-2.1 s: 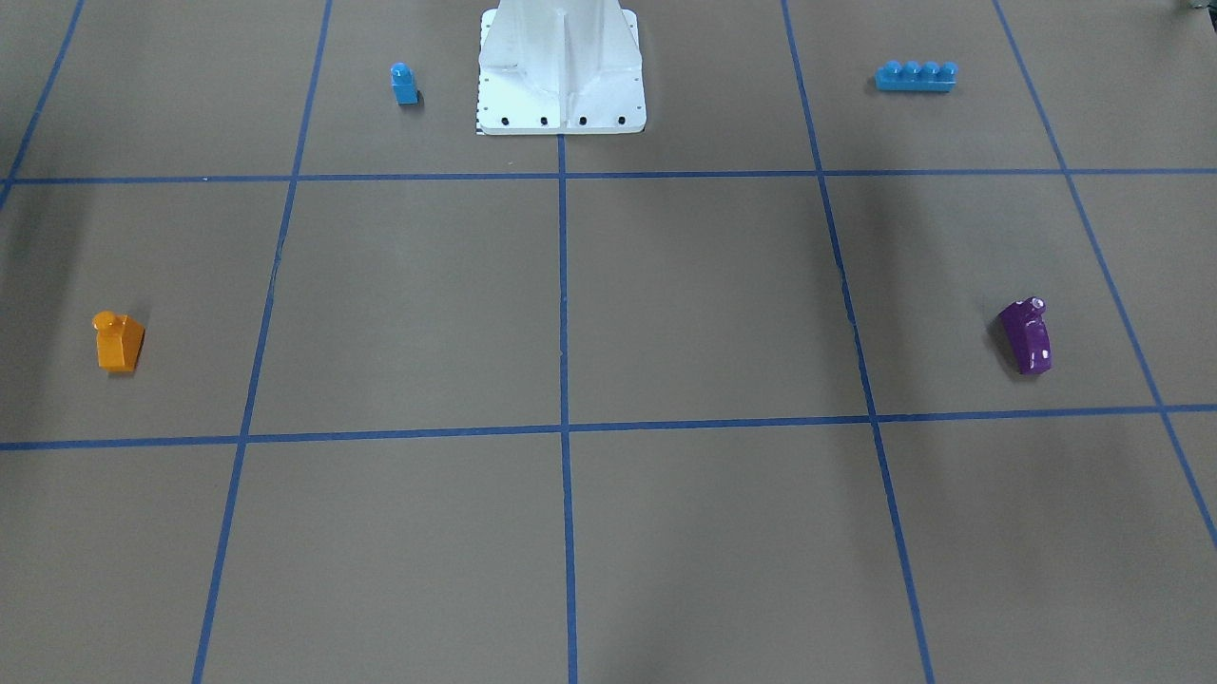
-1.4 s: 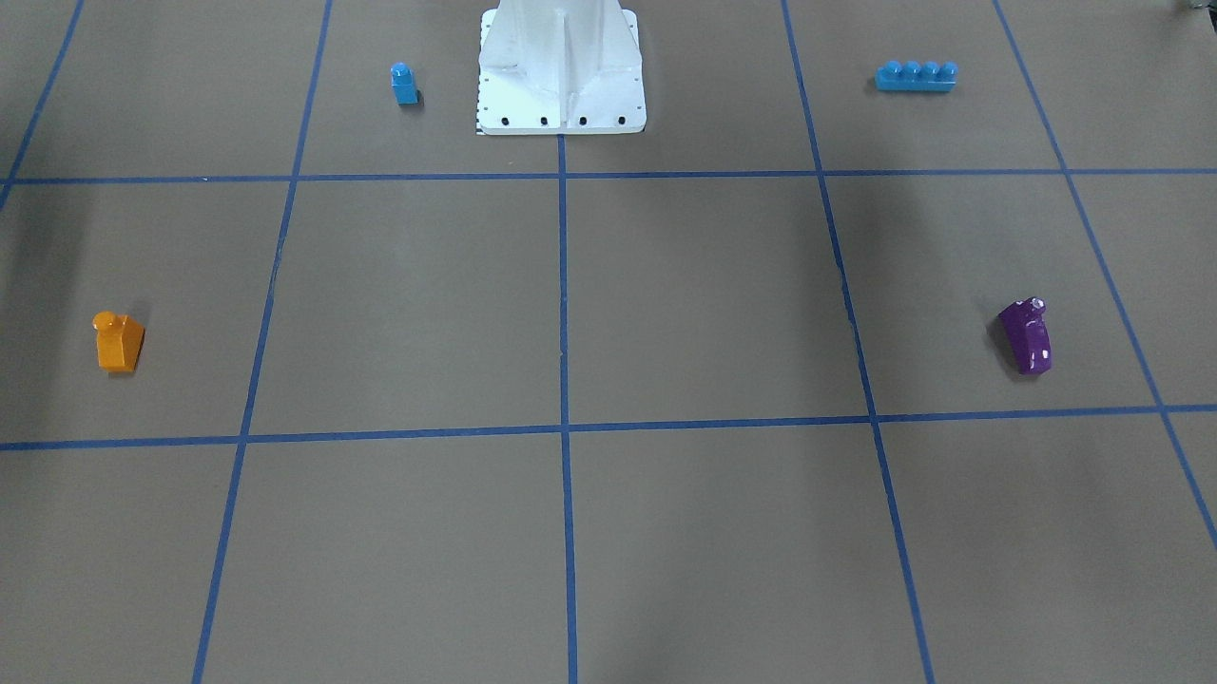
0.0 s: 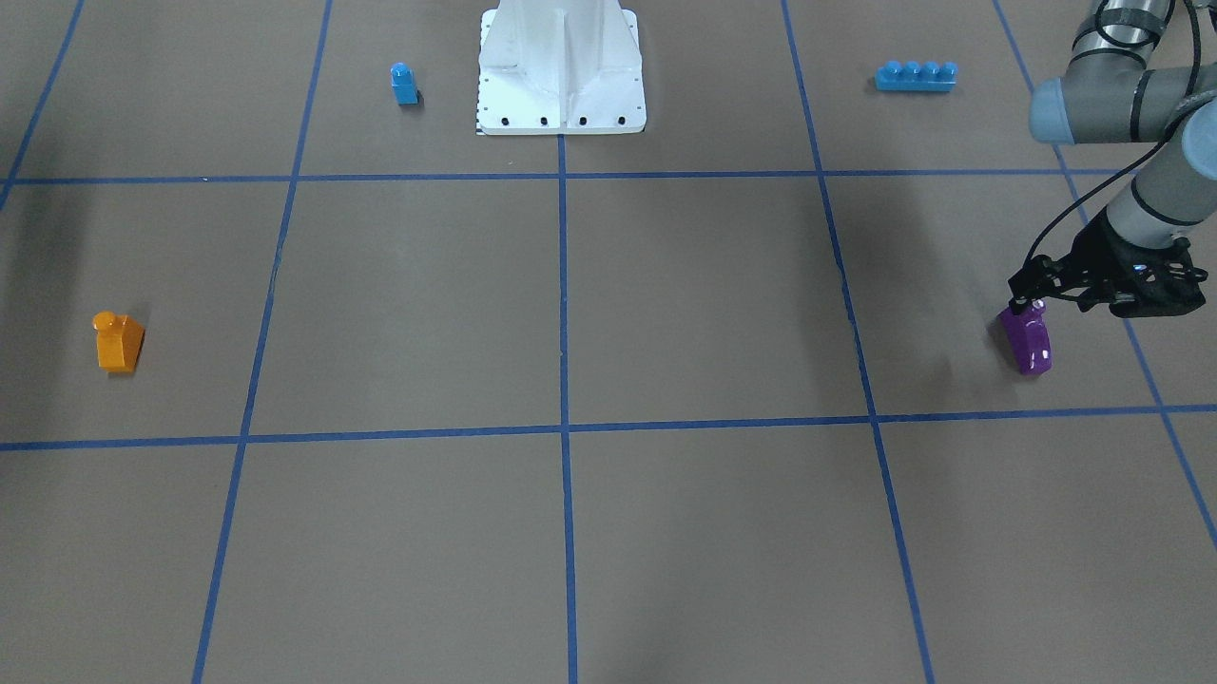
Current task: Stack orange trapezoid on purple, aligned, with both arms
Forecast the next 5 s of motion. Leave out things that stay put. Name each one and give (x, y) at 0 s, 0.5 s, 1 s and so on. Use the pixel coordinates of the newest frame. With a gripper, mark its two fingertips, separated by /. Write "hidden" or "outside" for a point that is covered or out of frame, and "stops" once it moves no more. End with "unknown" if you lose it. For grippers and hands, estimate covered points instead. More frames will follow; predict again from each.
purple trapezoid block: (1027, 336) (1027, 336) (1020, 336) (917, 333) (814, 331) (696, 341) (574, 373) stops
robot's left gripper: (1061, 307)/(1000, 309) (1039, 319)/(980, 320) (1017, 326)/(982, 326) (988, 308)/(965, 307) (867, 313)/(843, 307) (696, 333)/(673, 321) (582, 364)/(560, 351) (577, 366)/(556, 352) (581, 367)/(556, 350) (593, 381)/(534, 345) (671, 354)/(596, 324)

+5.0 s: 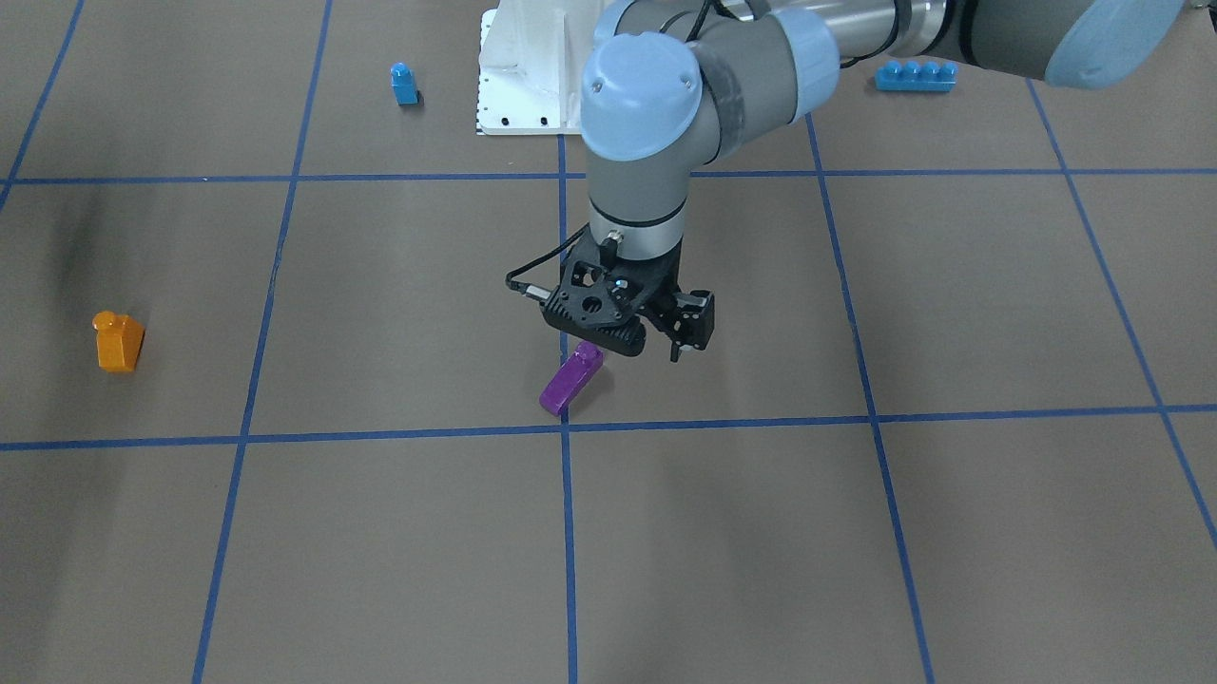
orange trapezoid block: (118, 342) (118, 342) (118, 342) (118, 342) (118, 342) (121, 339) (220, 355) (351, 377) (453, 375) (530, 351) (565, 344)
robot's left gripper: (665, 357)/(591, 327) (759, 315)/(677, 289) (776, 311)/(694, 285) (777, 311)/(695, 285) (775, 310)/(694, 285) (775, 310)/(694, 285) (798, 314)/(716, 290) (928, 333)/(842, 306) (1147, 334)/(1053, 307) outside/(1141, 306) outside/(1149, 311)
robot's right gripper: outside (89, 321)/(18, 323) (143, 325)/(73, 326) (155, 334)/(86, 336) (149, 340)/(91, 340) (142, 340)/(117, 341) (141, 345)/(116, 345) (312, 376)/(284, 372) (509, 376)/(484, 362) (564, 360)/(546, 341) (586, 349)/(568, 331)

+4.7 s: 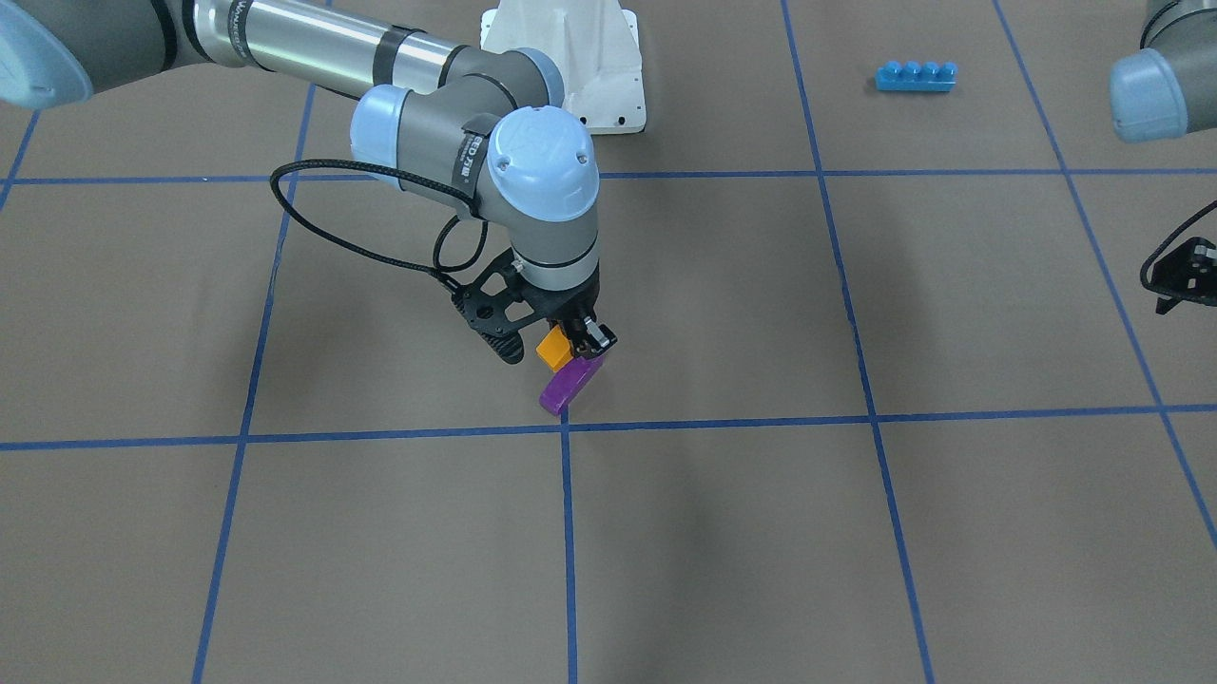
robot's left gripper: outside/(1147, 309) outside/(1149, 311) outside/(1149, 312) outside/(1149, 312) outside/(1149, 312) outside/(1149, 312) outside/(1148, 312) outside/(1148, 312) outside/(1147, 314) outside/(1165, 313) outside
robot's right gripper: (577, 351)/(559, 332) (589, 353)/(571, 335) (590, 357)/(573, 339) (591, 358)/(574, 341) (590, 362)/(573, 345) (593, 366)/(575, 349) (593, 364)/(576, 347) (599, 364)/(574, 341) (623, 365)/(572, 320) (539, 327)/(470, 291) (223, 325)/(133, 314)

